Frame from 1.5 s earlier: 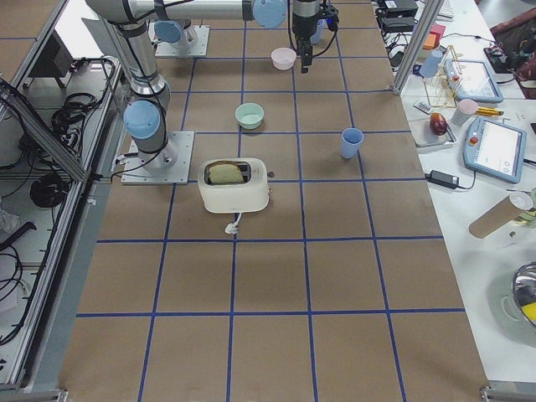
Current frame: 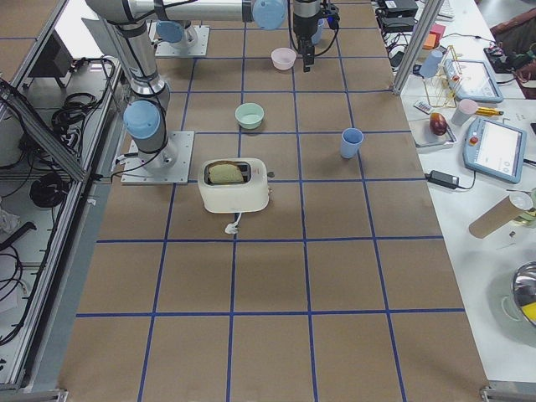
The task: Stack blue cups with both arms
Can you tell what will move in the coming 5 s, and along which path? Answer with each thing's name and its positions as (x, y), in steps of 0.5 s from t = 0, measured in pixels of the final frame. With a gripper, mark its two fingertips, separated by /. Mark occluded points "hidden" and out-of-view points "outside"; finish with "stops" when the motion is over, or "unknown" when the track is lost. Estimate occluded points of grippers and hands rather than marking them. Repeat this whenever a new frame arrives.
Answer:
blue cup: (316, 32) (316, 32) (316, 32) (316, 32) (317, 32) (318, 33) (316, 59) (315, 74) (317, 79) stops
robot's left gripper: outside/(310, 2) (326, 10)/(327, 21) (315, 22)/(315, 34) (312, 27)/(312, 34) (315, 26)/(315, 27) (318, 28)/(318, 29) (318, 56)/(317, 57) (310, 71)/(310, 72) (313, 77)/(312, 77) (316, 70)/(313, 78) (310, 36)/(305, 50)

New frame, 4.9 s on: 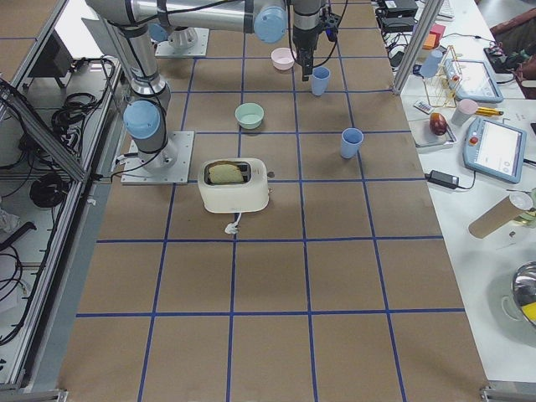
blue cup: (351, 143) (351, 143) (351, 143) (351, 143) (351, 143) (351, 143) (351, 143) (351, 143) (350, 143) (351, 139) (340, 103)
robot's left gripper: (314, 48)/(310, 61) (299, 10)/(294, 23) outside/(274, 9) outside/(279, 1) outside stops
robot's right gripper: (301, 64)/(305, 81) (303, 63)/(308, 80) (312, 62)/(318, 79) (338, 66)/(343, 83) (361, 106)/(366, 125) (364, 127)/(369, 146) (356, 134)/(360, 153) (352, 139)/(355, 157) (351, 148)/(352, 153) (353, 147)/(353, 148) (344, 108)/(344, 109)

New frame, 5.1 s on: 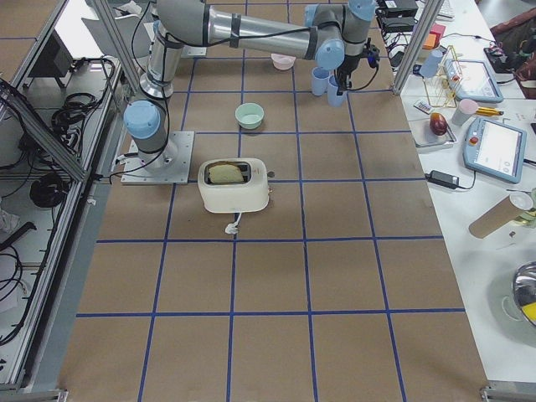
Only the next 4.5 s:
blue cup: (337, 91) (330, 79) (323, 66) (320, 61) (321, 63) (322, 67) (322, 72) stops
robot's right gripper: (339, 94)/(339, 95) (322, 62)/(322, 63) (317, 59)/(317, 60) (322, 59)/(321, 60) (322, 62)/(322, 63) (322, 64)/(322, 65) (324, 60)/(323, 67) (329, 61)/(331, 76) (309, 61)/(315, 77) (301, 52)/(307, 68)

